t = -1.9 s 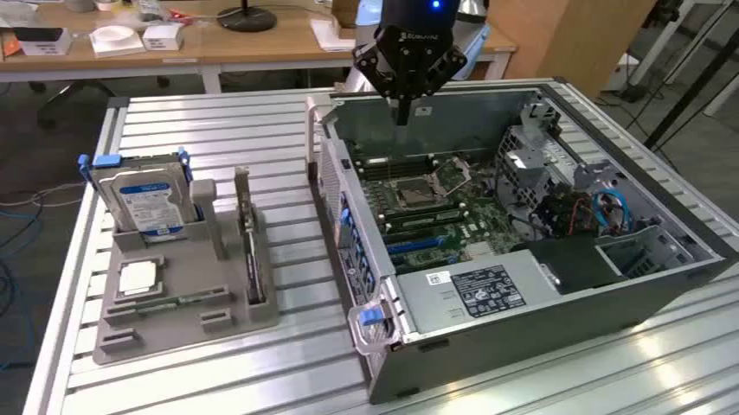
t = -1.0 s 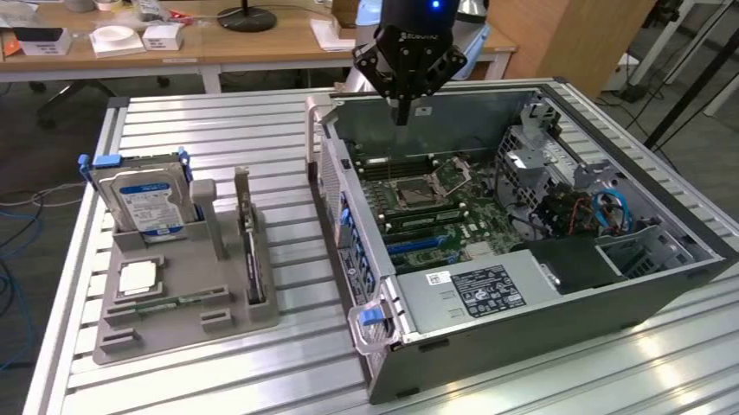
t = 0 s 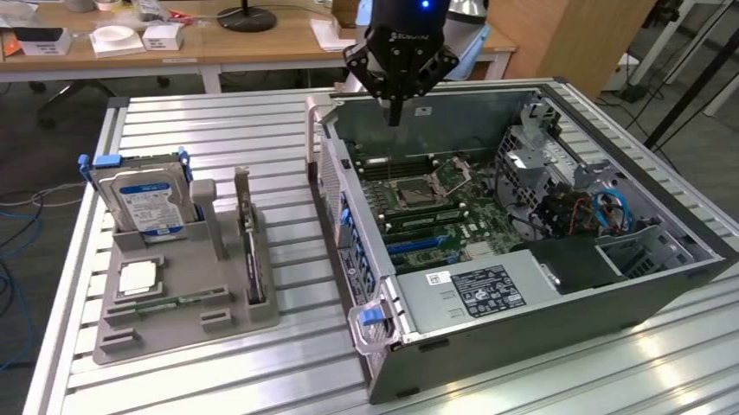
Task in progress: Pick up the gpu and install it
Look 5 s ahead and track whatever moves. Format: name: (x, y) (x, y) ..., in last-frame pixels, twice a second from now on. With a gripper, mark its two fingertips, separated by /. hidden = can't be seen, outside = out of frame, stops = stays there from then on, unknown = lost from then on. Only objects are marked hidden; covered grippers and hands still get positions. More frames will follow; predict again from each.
gripper: (391, 124)/(390, 124) (385, 124)/(384, 125) (379, 125)/(379, 125) (374, 125)/(373, 126) (367, 126)/(367, 126) (361, 127)/(360, 127) (354, 127)/(354, 127) (349, 128)/(348, 128) (343, 128)/(343, 128) (339, 129)/(338, 129) (334, 129)/(333, 129)

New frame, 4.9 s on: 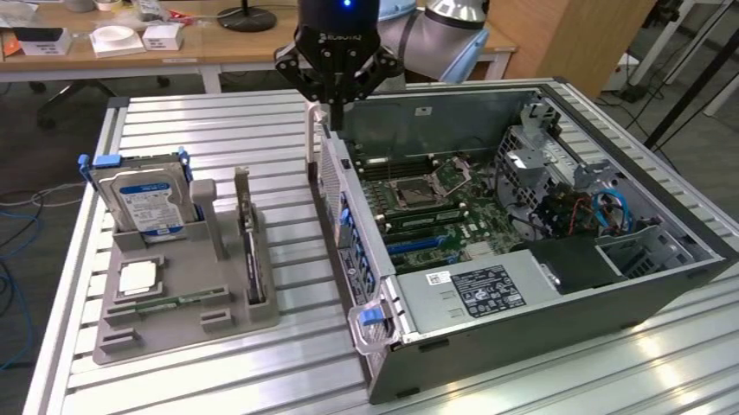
gripper: (335, 129)/(335, 129) (330, 129)/(329, 129) (324, 130)/(324, 130) (318, 130)/(318, 131) (312, 131)/(312, 131) (306, 132)/(306, 132) (300, 133)/(300, 133) (294, 134)/(294, 134) (288, 134)/(288, 134) (282, 135)/(282, 135) (276, 136)/(276, 136)

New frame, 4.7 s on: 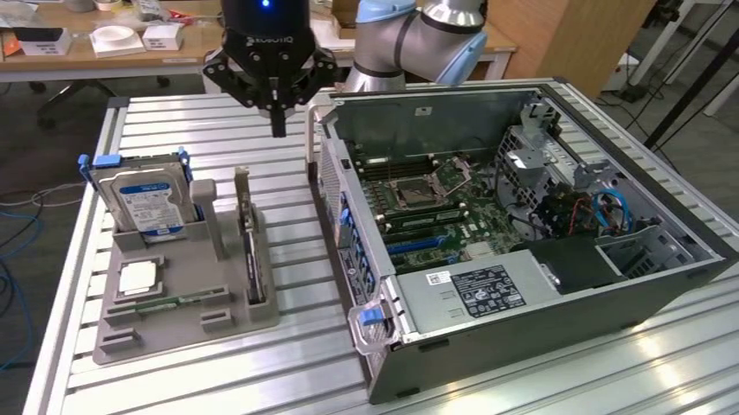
gripper: (280, 135)/(279, 135) (274, 136)/(273, 136) (267, 137)/(267, 137) (262, 138)/(261, 138) (256, 139)/(256, 139) (252, 142)/(251, 142) (248, 145)/(248, 145) (244, 147)/(244, 147) stops

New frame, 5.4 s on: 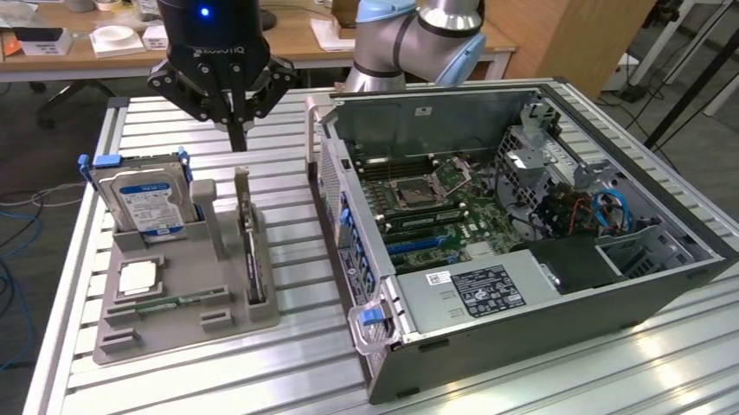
gripper: (241, 149)/(240, 149) (240, 149)/(240, 149) (240, 149)/(240, 149) (247, 149)/(234, 150) (257, 147)/(223, 150) (260, 147)/(219, 149) (260, 147)/(219, 149) (260, 147)/(219, 150) (261, 149)/(219, 152) (261, 152)/(220, 155) (261, 156)/(221, 159)

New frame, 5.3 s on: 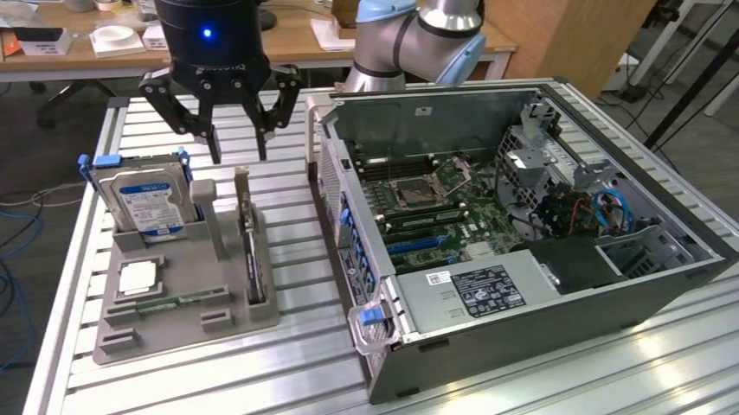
gripper: (261, 158)/(220, 161) (261, 162)/(220, 165) (260, 166)/(220, 169) (260, 169)/(220, 173) (260, 171)/(220, 174) (260, 171)/(220, 174) (261, 172)/(220, 175) (261, 173)/(220, 176) (261, 177)/(221, 180) (262, 182)/(222, 186) (262, 187)/(222, 190)

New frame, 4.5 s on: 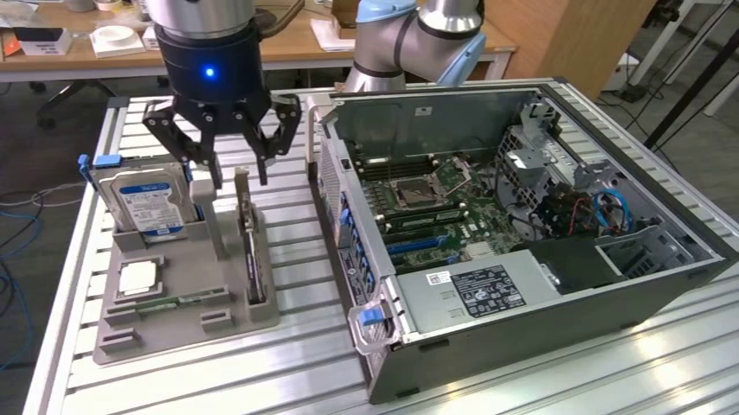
gripper: (262, 182)/(222, 186) (262, 187)/(222, 190) (263, 190)/(223, 194) (263, 195)/(224, 198) (264, 199)/(224, 202) (264, 202)/(225, 206) (265, 206)/(226, 210) (265, 209)/(226, 213) stops

